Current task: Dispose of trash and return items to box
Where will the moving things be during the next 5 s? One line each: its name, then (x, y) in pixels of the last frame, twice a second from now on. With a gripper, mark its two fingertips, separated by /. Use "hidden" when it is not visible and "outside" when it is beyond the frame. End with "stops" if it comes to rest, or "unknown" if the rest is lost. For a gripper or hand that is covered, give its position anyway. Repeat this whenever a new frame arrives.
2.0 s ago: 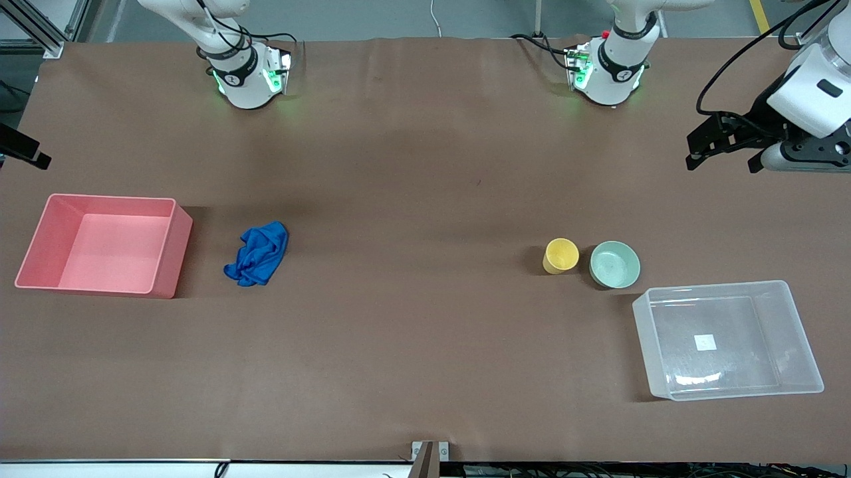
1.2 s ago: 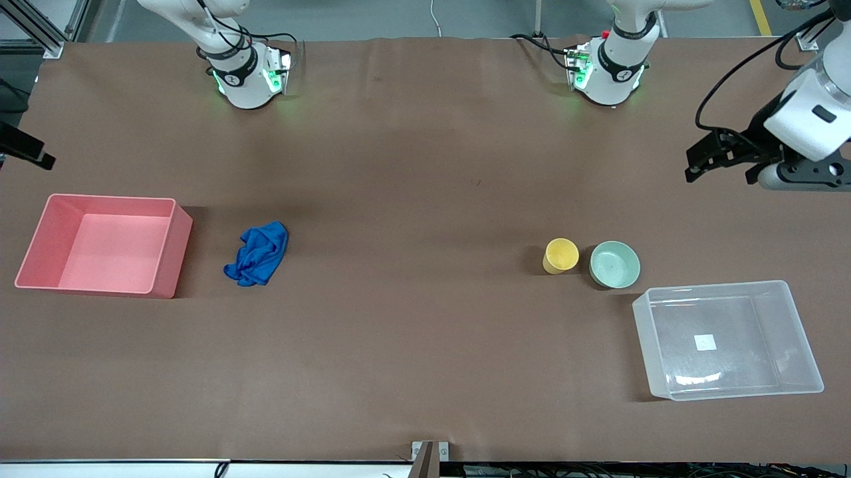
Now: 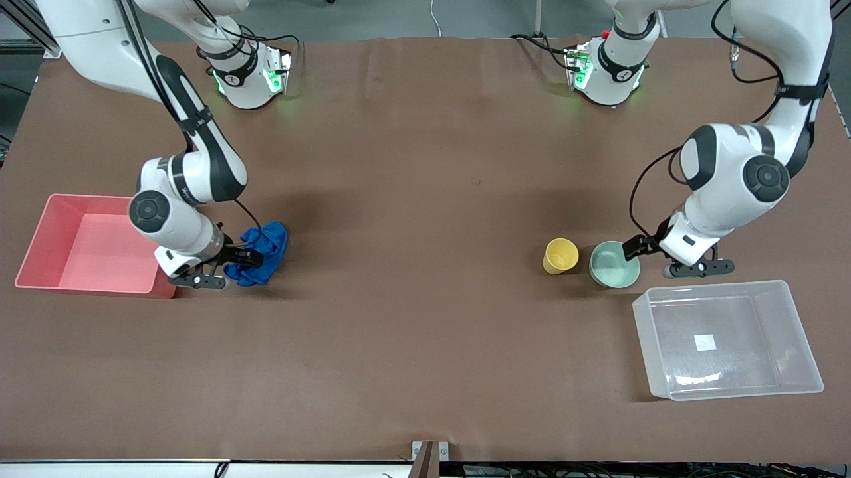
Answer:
blue cloth: (258, 254) (258, 254) (251, 254) (223, 243) (140, 223) (73, 225) (101, 237) (130, 248) (138, 251) stops
green bowl: (614, 264) (614, 264) (613, 265) (615, 268) (642, 283) (683, 308) (690, 325) (697, 341) stops
robot's left gripper: (627, 257)/(663, 254) (618, 267)/(652, 263) (615, 266)/(641, 263) (626, 272)/(629, 272) (656, 280)/(657, 280) (717, 324)/(718, 324) (729, 345)/(730, 345) (721, 350)/(723, 350) (721, 356)/(740, 357) (707, 309)/(754, 316) (621, 254)/(662, 259)
robot's right gripper: (224, 262)/(258, 265) (236, 260)/(267, 261) (251, 264)/(259, 264) (226, 251)/(232, 252) (118, 222)/(126, 222) (67, 245)/(74, 244) (117, 255)/(124, 254) (101, 246)/(134, 243) (77, 223)/(121, 230) (13, 179)/(63, 188) outside/(51, 168)

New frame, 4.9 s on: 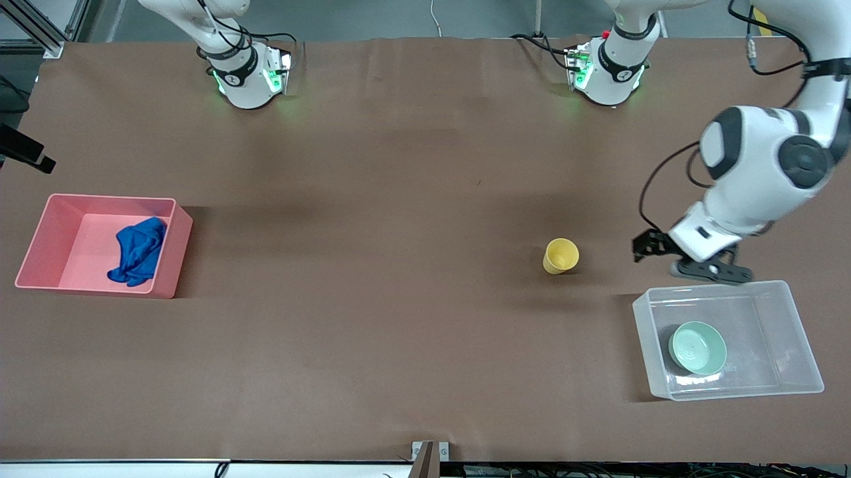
yellow cup: (560, 256) (560, 256) (561, 259) (562, 262) (562, 265) (629, 289) (706, 314) (719, 330) (709, 342) stops
robot's left gripper: (639, 260)/(680, 267) (581, 245)/(618, 248) (562, 247)/(590, 251) (566, 257)/(574, 258) (574, 268)/(575, 268) (638, 293)/(639, 293) (734, 322)/(736, 323) (738, 337)/(739, 338) (721, 346)/(724, 347) (718, 353)/(751, 357) (711, 342)/(758, 347)

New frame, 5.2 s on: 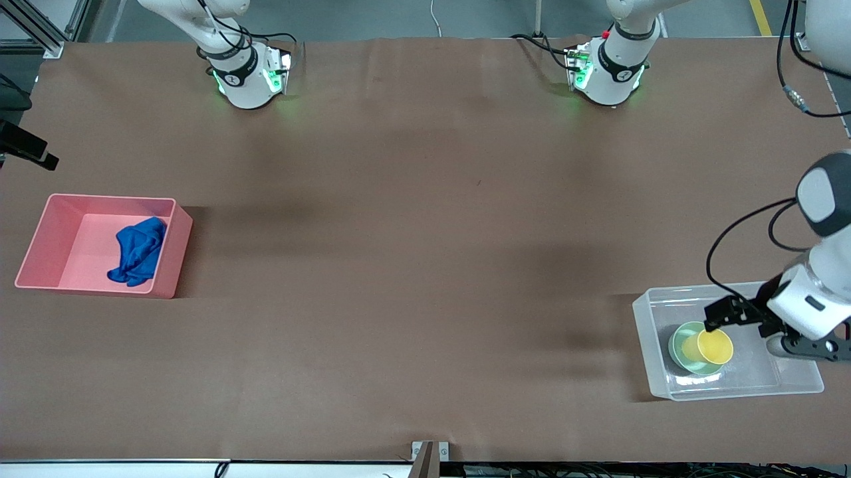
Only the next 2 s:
robot's left gripper: (708, 328)/(758, 333) (693, 273)/(747, 279) (704, 224)/(763, 231) (723, 185)/(785, 190) (722, 160)/(784, 164)

